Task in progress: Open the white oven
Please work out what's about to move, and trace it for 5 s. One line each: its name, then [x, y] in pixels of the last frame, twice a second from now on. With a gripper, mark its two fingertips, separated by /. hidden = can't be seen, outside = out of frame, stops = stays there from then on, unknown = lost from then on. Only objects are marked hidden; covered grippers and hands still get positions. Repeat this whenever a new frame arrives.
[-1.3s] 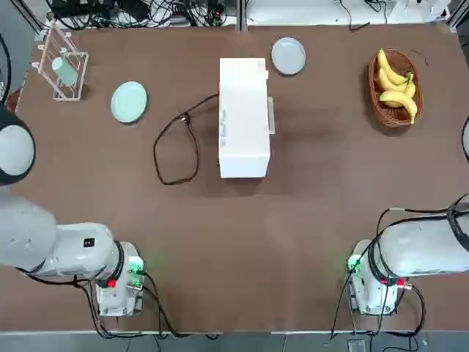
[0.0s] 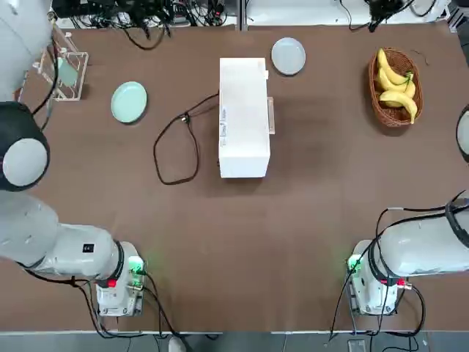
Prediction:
white oven door: [269, 133] [269, 133] [269, 133] [269, 133] [270, 133] [273, 131] [277, 129] [279, 132] [281, 136] stops
left gripper: [149, 38]/[170, 35] [196, 67]/[201, 66] [221, 97]/[225, 97] [223, 106]/[226, 106] [224, 113]/[227, 113] [224, 113]/[227, 113] [224, 113]/[227, 113] [224, 109]/[227, 109] [224, 103]/[227, 103] [200, 76]/[211, 73] [151, 38]/[173, 34]
right gripper: [370, 30]/[373, 32] [311, 70]/[314, 72] [282, 96]/[284, 98] [276, 101]/[278, 103] [272, 106]/[274, 108] [280, 109]/[282, 111] [287, 112]/[289, 114] [308, 109]/[311, 111] [332, 105]/[335, 107] [360, 77]/[371, 76] [385, 33]/[407, 31]

